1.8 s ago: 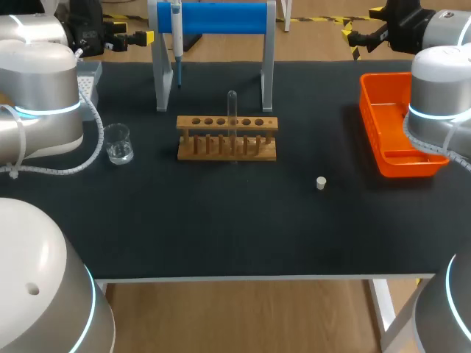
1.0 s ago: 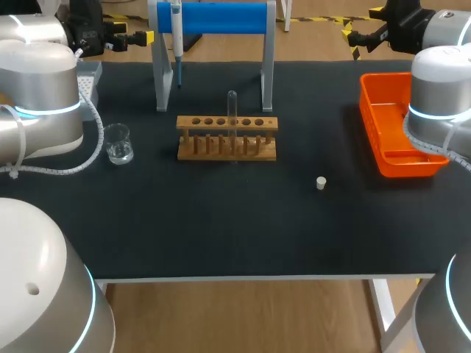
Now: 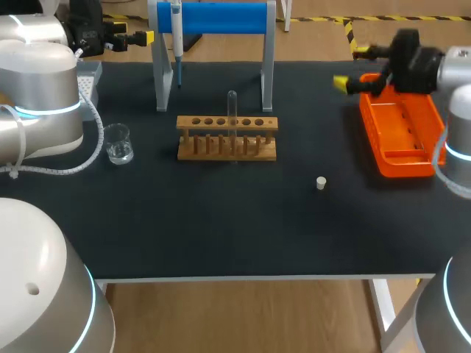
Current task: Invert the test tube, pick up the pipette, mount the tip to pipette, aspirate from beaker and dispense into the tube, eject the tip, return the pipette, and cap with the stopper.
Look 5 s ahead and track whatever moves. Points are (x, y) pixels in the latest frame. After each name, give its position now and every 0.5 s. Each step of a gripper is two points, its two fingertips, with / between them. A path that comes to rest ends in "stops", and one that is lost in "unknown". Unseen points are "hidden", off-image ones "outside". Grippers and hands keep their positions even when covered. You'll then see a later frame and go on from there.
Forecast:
robot's left gripper: (127, 26)/(151, 34) (127, 26)/(151, 34) (127, 26)/(151, 34) (129, 27)/(153, 35) (151, 58)/(173, 77) (158, 92)/(182, 114) (163, 103)/(189, 126) stops
robot's right gripper: (333, 81)/(348, 57) (332, 117)/(341, 90) (316, 133)/(322, 102) (315, 135)/(322, 103) (315, 135)/(322, 103) (315, 135)/(322, 103) (315, 135)/(322, 103) (315, 135)/(322, 103) (293, 132)/(296, 100) (262, 118)/(262, 91) (244, 120)/(241, 94)

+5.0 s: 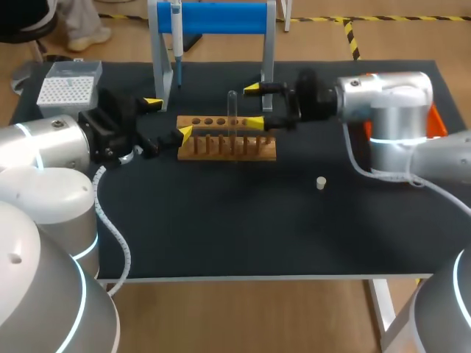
clear glass test tube: (233, 121) (233, 121) (232, 120) (232, 120) (232, 119) (232, 114) (233, 109) (233, 103) (237, 99) (246, 98) (255, 98)
robot's right gripper: (244, 120)/(241, 94) (233, 121)/(229, 95) (225, 118)/(221, 97) (223, 114)/(220, 100) (221, 108)/(220, 102) (222, 102)/(221, 97) (223, 95)/(222, 90) (223, 90)/(222, 84) (224, 83)/(224, 78) (238, 78)/(237, 72) (246, 80)/(245, 73)

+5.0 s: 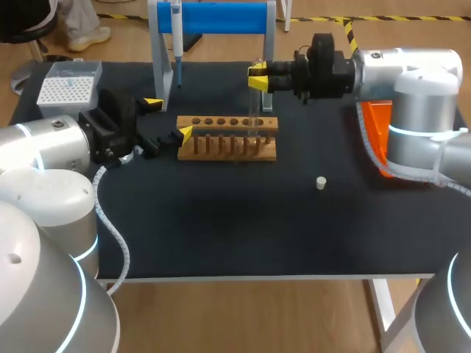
clear glass test tube: (255, 98) (260, 95) (268, 103) (273, 111) (272, 110) (270, 107) stops
robot's left gripper: (163, 104)/(189, 127) (163, 104)/(189, 127) (163, 104)/(189, 127) (163, 104)/(189, 127) (163, 104)/(189, 127) (163, 104)/(189, 127) (163, 104)/(189, 127) (163, 104)/(189, 127) (163, 104)/(189, 127) (176, 102)/(199, 134) (174, 103)/(187, 144)
robot's right gripper: (246, 80)/(245, 73) (248, 76)/(248, 71) (259, 73)/(259, 73) (257, 83)/(256, 87) (253, 81)/(253, 88) (251, 80)/(251, 87) stops

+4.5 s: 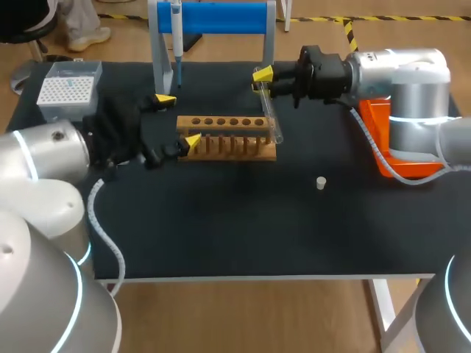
robot's left gripper: (176, 102)/(199, 134) (174, 103)/(187, 144) (173, 98)/(185, 144) (177, 100)/(188, 145) (192, 106)/(200, 147) (213, 105)/(210, 142) (220, 109)/(216, 145) (257, 109)/(248, 142) (281, 112)/(273, 142) (292, 113)/(284, 143) (296, 114)/(288, 144)

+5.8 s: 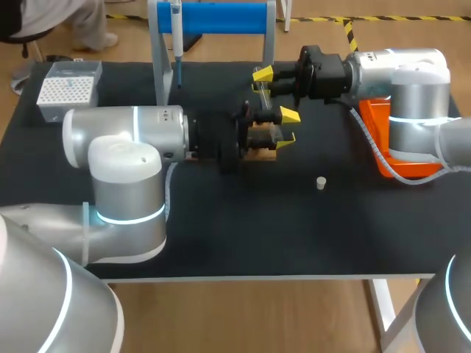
robot's right gripper: (250, 79)/(250, 86) (250, 79)/(250, 86) (250, 79)/(250, 86) (250, 79)/(250, 86) (251, 74)/(249, 90) (253, 67)/(249, 97) (294, 83)/(291, 97) (306, 119)/(309, 111) (299, 137)/(304, 120) (296, 145)/(301, 122) (280, 152)/(290, 128)

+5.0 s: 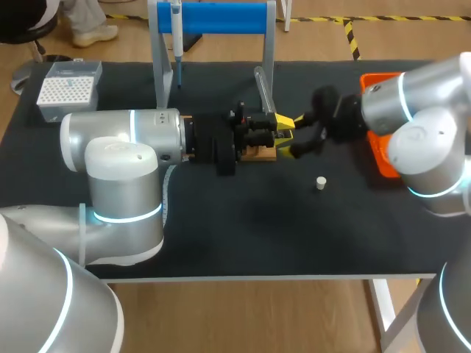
clear glass test tube: (269, 105) (269, 105) (269, 105) (269, 105) (266, 107) (256, 104) (245, 98) (244, 93) (244, 87) (244, 82) (245, 82)
robot's left gripper: (294, 128)/(293, 135) (294, 128)/(293, 135) (294, 128)/(293, 135) (294, 128)/(293, 135) (294, 128)/(293, 135) (282, 116)/(281, 125) (276, 95)/(275, 105) (276, 95)/(275, 105) (265, 69)/(266, 79) (268, 52)/(269, 61) (268, 53)/(269, 61)
robot's right gripper: (280, 152)/(290, 128) (273, 156)/(285, 133) stops

